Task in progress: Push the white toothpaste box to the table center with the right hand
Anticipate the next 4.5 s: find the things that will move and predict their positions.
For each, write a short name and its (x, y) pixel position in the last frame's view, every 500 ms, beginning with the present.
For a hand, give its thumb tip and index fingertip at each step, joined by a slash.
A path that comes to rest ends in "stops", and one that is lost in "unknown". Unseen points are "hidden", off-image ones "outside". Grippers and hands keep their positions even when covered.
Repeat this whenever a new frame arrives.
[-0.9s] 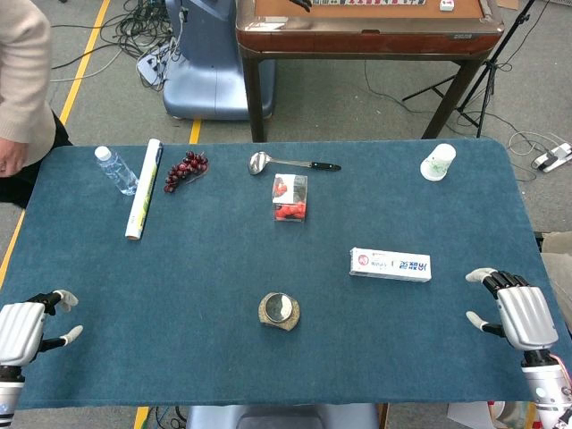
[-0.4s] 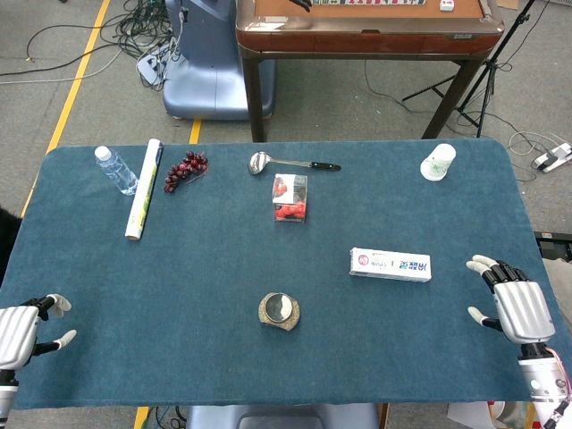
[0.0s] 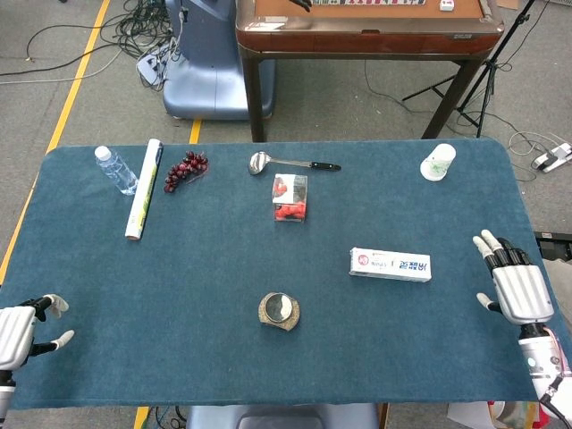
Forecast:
white toothpaste box: (391, 265) (391, 265) (391, 265) (371, 264) (334, 260) (309, 256) (287, 253) stops
left robot hand: (72, 332)/(67, 307) (74, 333)/(70, 309) (74, 334)/(69, 310) (70, 334)/(64, 309) (64, 333)/(58, 308) (61, 333)/(54, 308) (55, 334)/(47, 309) (57, 333)/(49, 308) (58, 332)/(51, 306) (60, 332)/(54, 306)
right robot hand: (478, 295)/(475, 238) (468, 278)/(459, 223) (446, 271)/(435, 220) (412, 267)/(394, 217) (374, 265)/(355, 218) (348, 261)/(328, 215) (326, 258)/(304, 213) (391, 272)/(376, 222) (456, 294)/(451, 243) (496, 315)/(498, 265)

